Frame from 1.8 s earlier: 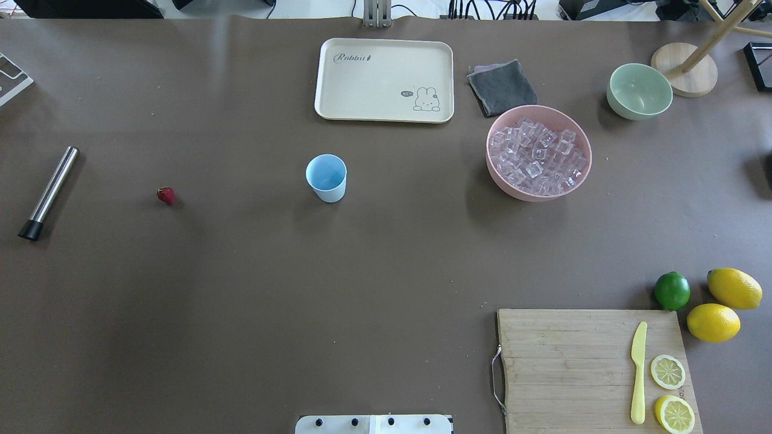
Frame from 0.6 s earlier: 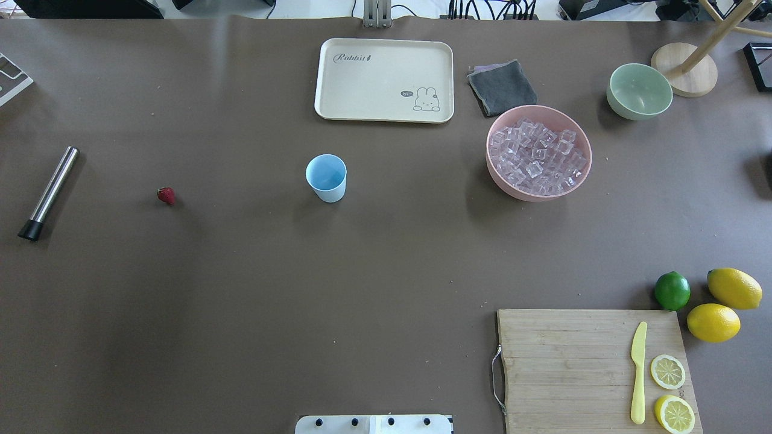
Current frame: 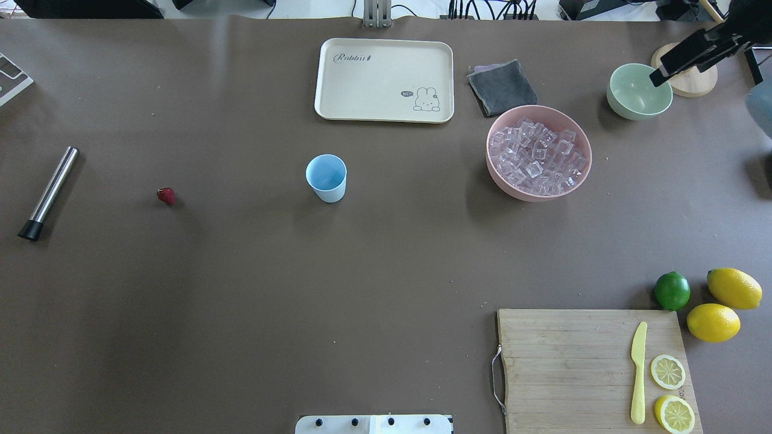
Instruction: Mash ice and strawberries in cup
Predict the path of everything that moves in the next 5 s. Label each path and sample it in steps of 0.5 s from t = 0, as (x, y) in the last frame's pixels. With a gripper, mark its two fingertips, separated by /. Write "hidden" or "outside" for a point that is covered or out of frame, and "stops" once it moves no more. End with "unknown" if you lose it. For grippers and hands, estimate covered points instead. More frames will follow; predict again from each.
clear ice cube: (534, 170) (534, 170) (534, 170) (534, 170) (534, 170) (534, 170) (534, 172) (531, 177) (533, 173) (534, 167) (539, 154)
robot's right gripper: (655, 83)/(697, 69) (538, 130)/(580, 115) (510, 161)/(546, 147) (509, 156)/(543, 142) (517, 158)/(549, 143) (514, 168)/(548, 153) (517, 176)/(549, 162) (517, 182)/(541, 170) (519, 180)/(540, 170) (529, 171)/(540, 166) (532, 162)/(544, 157)

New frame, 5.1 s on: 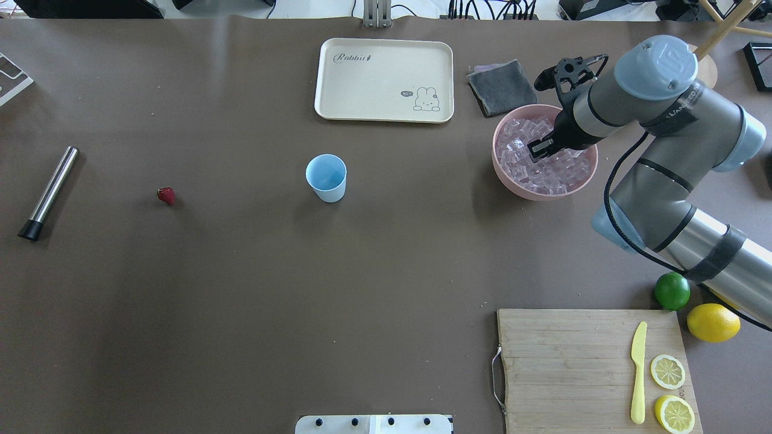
clear ice cube: (540, 152) (480, 125) (394, 126) hidden (327, 165) (326, 175) (326, 182) stops
robot's right gripper: (532, 156)/(544, 151) (489, 118)/(503, 114) (379, 125)/(394, 123) (318, 142)/(333, 140) (320, 156)/(334, 154) (317, 165)/(334, 162) (321, 126)/(366, 118) (410, 73)/(453, 63) (518, 78)/(566, 74) (555, 96)/(605, 95) (549, 117)/(598, 121)

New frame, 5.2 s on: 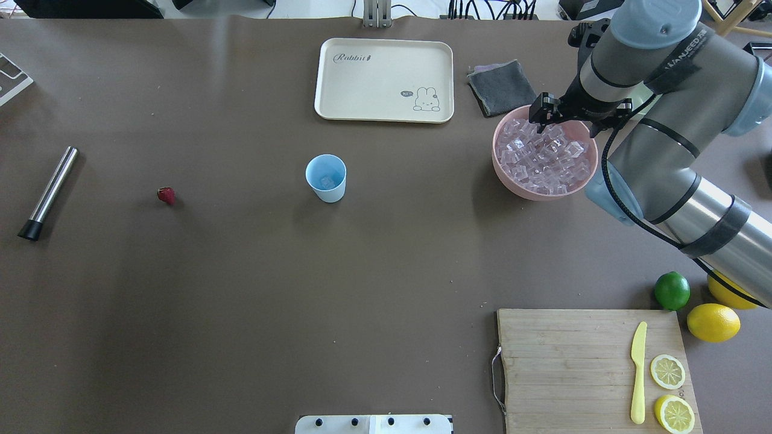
robot's right gripper: (541, 128)/(590, 132) (543, 140)/(591, 142) (544, 141)/(591, 144) (540, 140)/(586, 142) (547, 145)/(593, 147) (546, 148)/(592, 150) (541, 153)/(587, 154) (542, 154)/(587, 155) (543, 150)/(587, 150) (545, 150)/(588, 150) (552, 152)/(579, 152)

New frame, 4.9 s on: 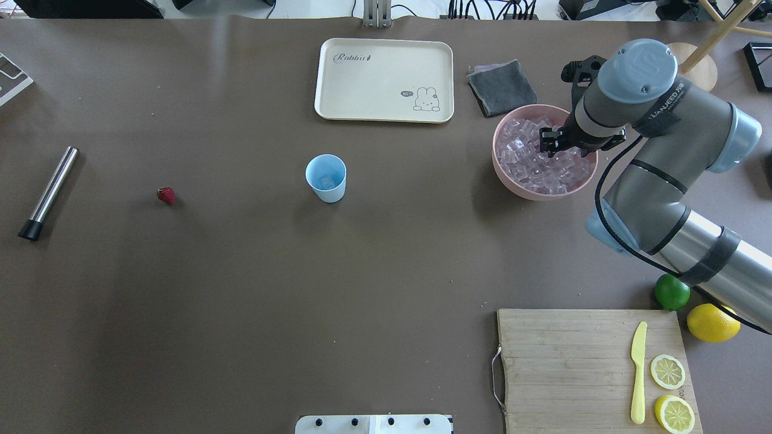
clear ice cube: (558, 147) (560, 147) (555, 146) (500, 143) (444, 141) (391, 139) hidden hidden hidden hidden hidden
robot's right gripper: (551, 152)/(581, 152) (559, 150)/(576, 150) (560, 149)/(572, 148) (552, 134)/(564, 133) (489, 124)/(501, 124) (381, 138)/(393, 138) (312, 155)/(324, 156) (316, 164)/(327, 164) (323, 163)/(334, 164) (314, 162)/(342, 162) (342, 121)/(391, 118)

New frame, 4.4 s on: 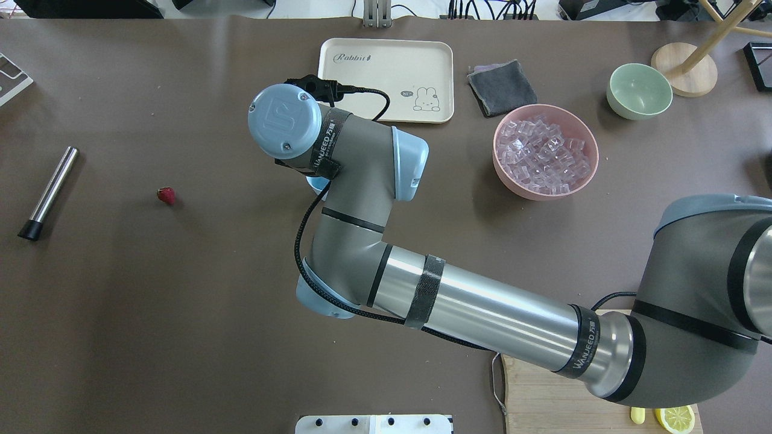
robot's right gripper: (318, 163)/(337, 164) (324, 127)/(372, 126) (433, 129)/(482, 123) (496, 161)/(542, 151) (530, 168)/(573, 154) (537, 173)/(580, 159) (537, 180)/(580, 166) (531, 186)/(574, 174) (532, 191)/(574, 179) (536, 191)/(568, 182) (541, 190)/(564, 184)

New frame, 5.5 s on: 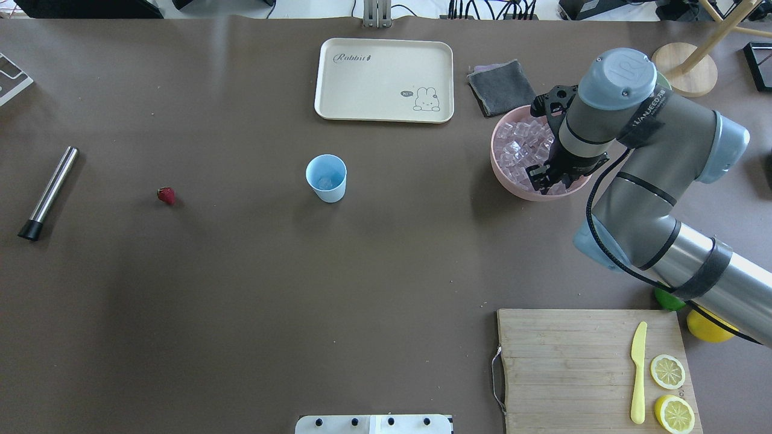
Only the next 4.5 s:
clear ice cube: (555, 187) (552, 179) (547, 161) (498, 127) (398, 116) (334, 143) (327, 164) (327, 169) (327, 174) (328, 178)
robot's left gripper: outside outside outside outside outside outside outside outside outside (8, 127)/(46, 136)
robot's right gripper: (543, 190)/(563, 184) (545, 188)/(559, 184) (544, 175)/(558, 171) (496, 121)/(512, 120) (388, 110)/(404, 111) (330, 138)/(345, 140) (316, 156)/(331, 158) (319, 160)/(334, 162) (317, 154)/(339, 156) (328, 125)/(375, 129)

